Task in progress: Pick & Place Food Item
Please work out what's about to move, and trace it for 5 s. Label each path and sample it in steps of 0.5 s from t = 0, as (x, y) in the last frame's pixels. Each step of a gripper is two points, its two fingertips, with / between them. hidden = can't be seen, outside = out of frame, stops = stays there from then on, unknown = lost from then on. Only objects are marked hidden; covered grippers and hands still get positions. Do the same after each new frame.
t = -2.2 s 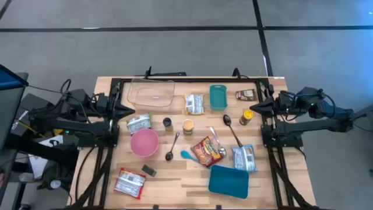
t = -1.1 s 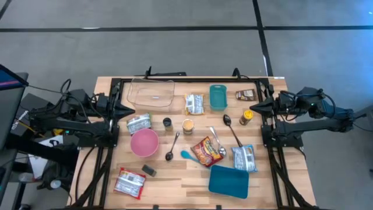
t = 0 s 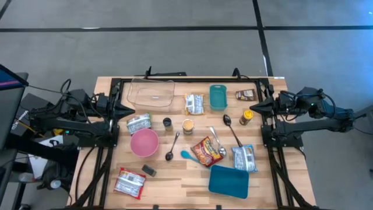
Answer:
robot's right gripper: (249, 108)/(249, 108) (249, 108)/(249, 108) (249, 108)/(249, 108) (249, 108)/(249, 108) (249, 108)/(249, 108) (249, 108)/(249, 108) (249, 108)/(249, 108) (249, 108)/(249, 108) (249, 108)/(249, 108) (259, 94)/(259, 94) (259, 68)/(259, 68)

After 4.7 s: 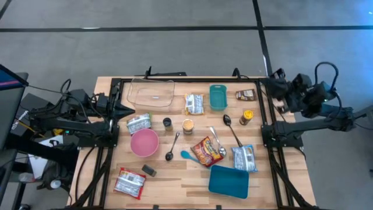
robot's right gripper: (263, 78)/(263, 78) (260, 66)/(260, 66) (258, 69)/(258, 69) (250, 90)/(250, 90) (257, 104)/(257, 104) (253, 114)/(253, 114) (254, 131)/(254, 131) (259, 140)/(259, 140) (253, 149)/(257, 148) (249, 148)/(257, 147) (247, 151)/(255, 151)

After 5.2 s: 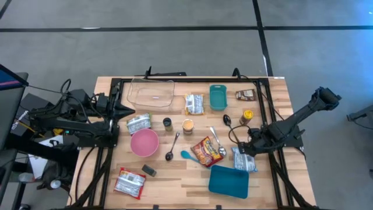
light blue snack bag: (244, 159) (244, 159) (240, 159) (235, 155) (234, 155) (233, 156) (230, 157) (229, 157) stops
robot's right gripper: (246, 153)/(254, 152) (243, 156)/(251, 156) (239, 157)/(246, 157) (237, 152)/(243, 153) (242, 151)/(247, 151) (235, 156)/(240, 156) (234, 154)/(238, 154) (238, 154)/(242, 154) (235, 157)/(238, 157) (234, 155)/(236, 155) (235, 154)/(235, 154)

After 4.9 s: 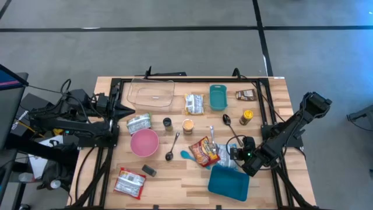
light blue snack bag: (227, 156) (231, 151) (236, 144) (233, 138) (227, 131) (223, 127) (216, 127) (208, 127) (201, 136) stops
robot's left gripper: (137, 112)/(137, 112) (137, 112)/(137, 112) (137, 112)/(137, 112) (137, 112)/(137, 112) (133, 104)/(133, 104) (117, 91)/(117, 91) (144, 95)/(144, 95) (171, 106)/(171, 106) (177, 113)/(177, 115) stops
robot's right gripper: (235, 155)/(235, 155) (239, 148)/(239, 148) (241, 140)/(241, 140) (238, 135)/(238, 135) (234, 128)/(234, 128) (230, 124)/(230, 124) (220, 119)/(220, 119) (212, 116)/(212, 116) (204, 118)/(204, 118) (218, 123)/(218, 123) (218, 128)/(218, 128)

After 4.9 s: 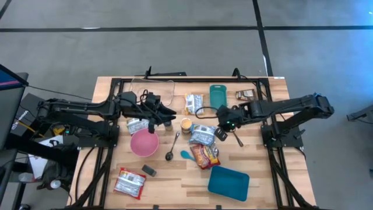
robot's right gripper: (218, 126)/(218, 126) (217, 135)/(219, 133) (216, 141)/(219, 138) (209, 149)/(213, 147) (202, 150)/(206, 149) (194, 148)/(198, 147) (196, 150)/(197, 147) (211, 140)/(212, 138) (218, 141)/(219, 141) (212, 146)/(215, 146) (208, 143)/(214, 145)

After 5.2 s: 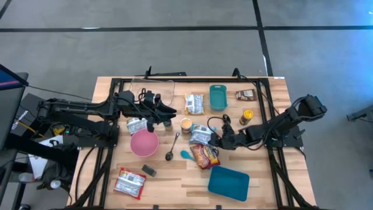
light blue snack bag: (202, 135) (202, 134) (202, 134) (202, 134) (202, 136) (205, 136) (210, 131) (212, 124) (212, 117) stops
robot's left gripper: (177, 111)/(176, 115) (177, 111)/(176, 115) (177, 111)/(176, 115) (177, 111)/(176, 115) (177, 111)/(176, 115) (177, 111)/(176, 115) (177, 110)/(176, 113) (178, 111)/(177, 116) (186, 114)/(186, 119) (190, 113)/(190, 120) (192, 111)/(192, 122)
robot's right gripper: (208, 142)/(214, 144) (206, 141)/(210, 143) (206, 140)/(209, 141) (207, 141)/(207, 141) (207, 142)/(207, 142) (210, 138)/(210, 138) (216, 131)/(216, 131) (219, 120)/(219, 120) (219, 115)/(219, 115) stops

